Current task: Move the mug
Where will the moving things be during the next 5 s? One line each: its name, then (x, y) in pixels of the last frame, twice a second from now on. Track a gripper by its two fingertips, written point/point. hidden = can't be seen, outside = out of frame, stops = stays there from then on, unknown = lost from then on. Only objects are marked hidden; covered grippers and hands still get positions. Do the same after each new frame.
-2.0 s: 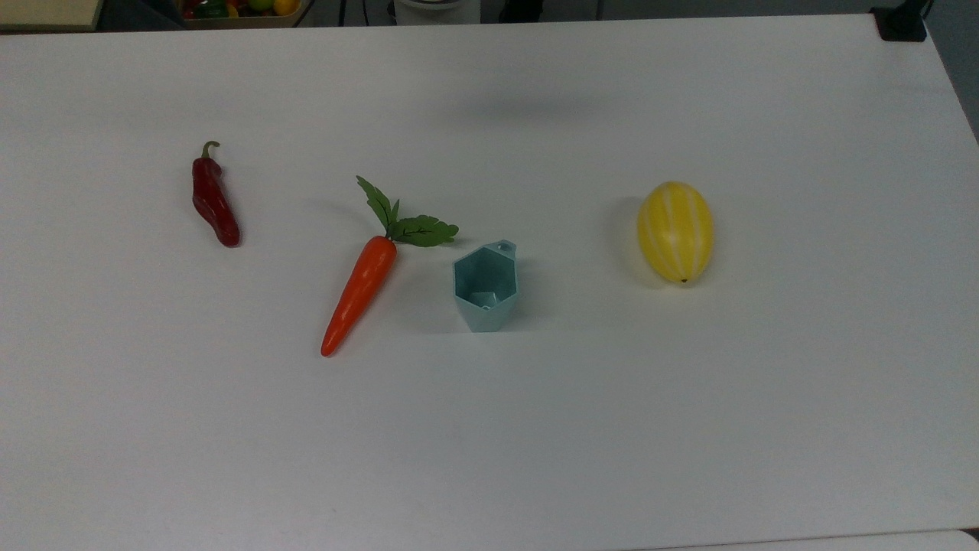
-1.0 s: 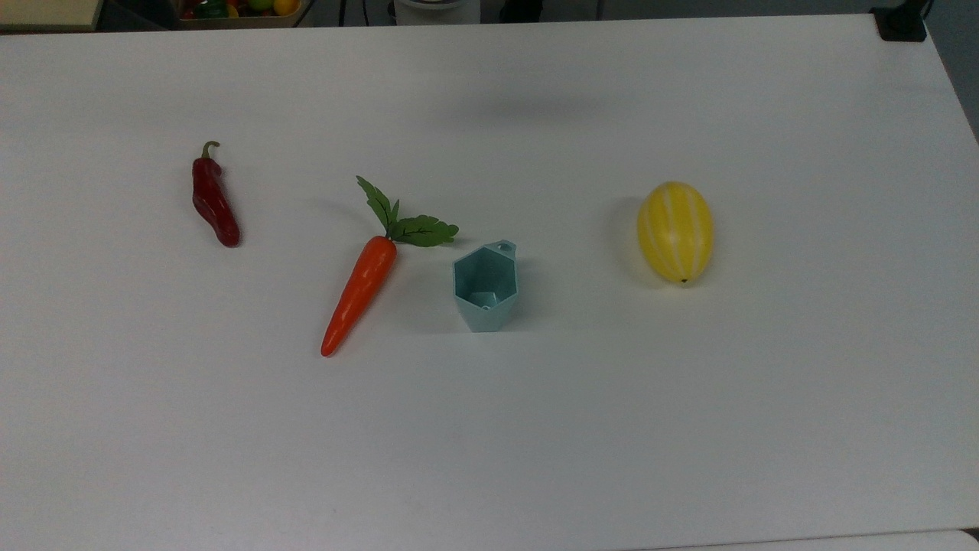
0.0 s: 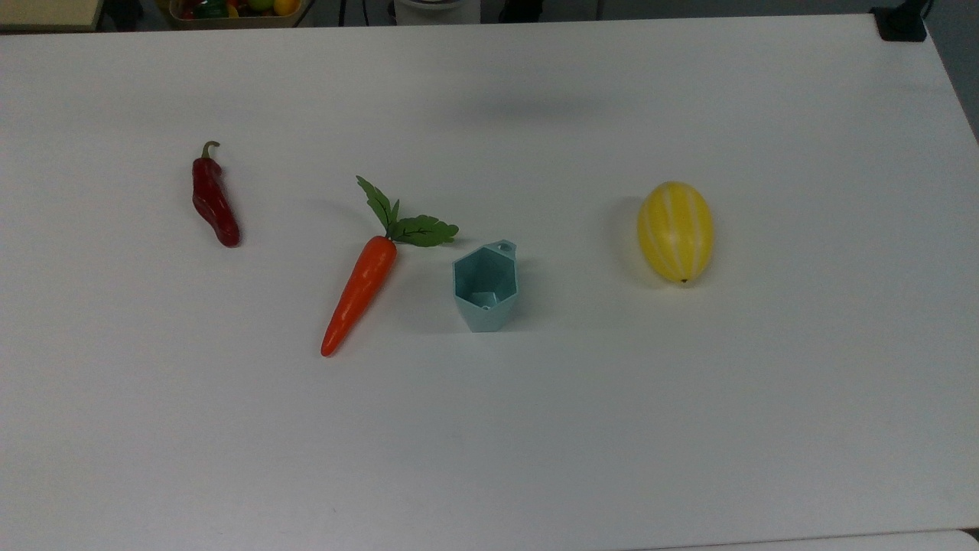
gripper: outside (391, 5)/(478, 3) (413, 70)/(491, 83) (438, 132)/(510, 150) (468, 194)/(533, 217) (475, 221)/(535, 244) (477, 242)/(533, 262) (482, 250)/(533, 267) (489, 260)/(526, 272) (495, 264)/(518, 272) (498, 266)/(514, 272)

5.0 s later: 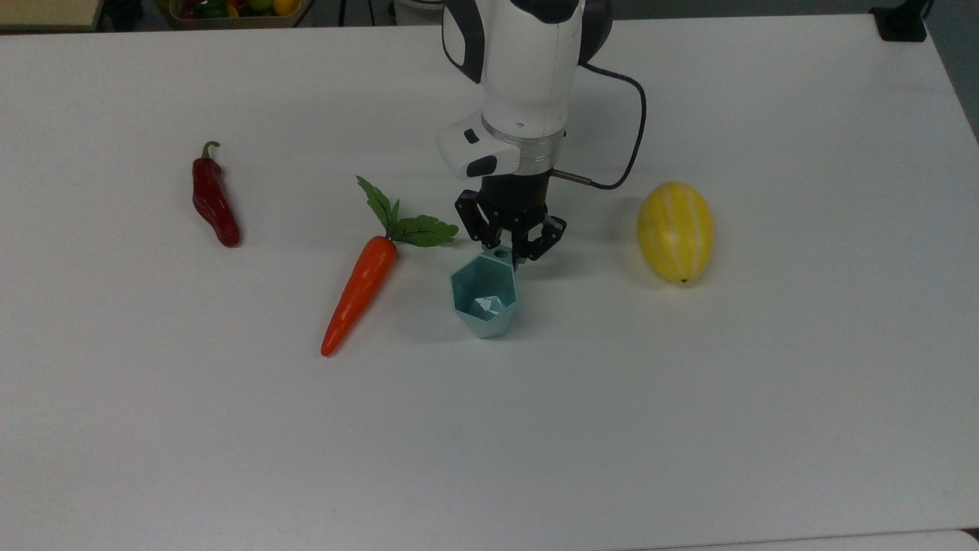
teal hexagonal mug: (485, 292) (484, 290) (474, 272) (457, 216) (454, 138) (445, 103) (436, 115) (422, 142) stops
gripper: (498, 266)/(514, 272) (498, 267)/(514, 272) (489, 249)/(506, 254) (472, 196)/(490, 201) (454, 106)/(474, 107) (418, 57)/(437, 54) (422, 91)/(438, 89) (412, 121)/(428, 119) (402, 120)/(438, 115) (388, 104)/(451, 102) (398, 33)/(475, 33)

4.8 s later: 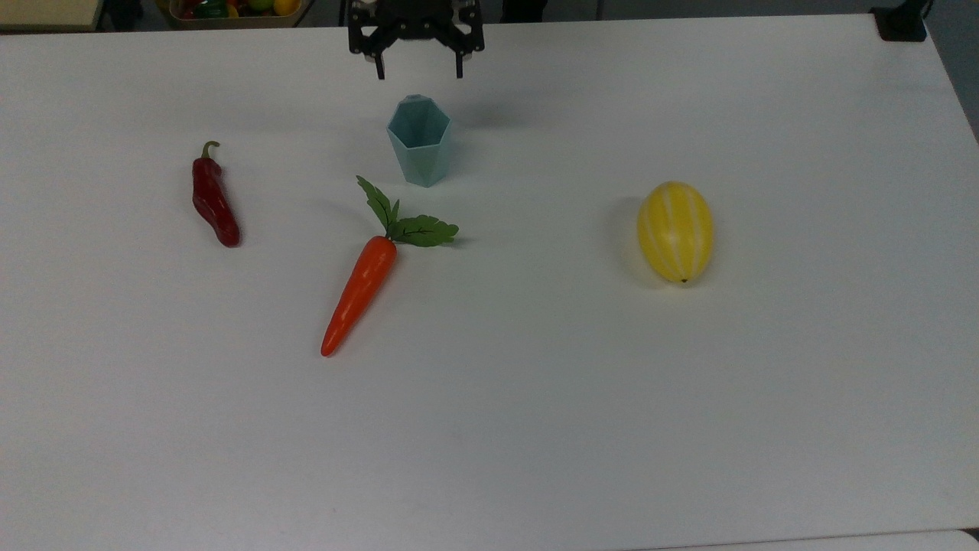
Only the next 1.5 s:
gripper: (386, 75)/(457, 73) outside outside outside

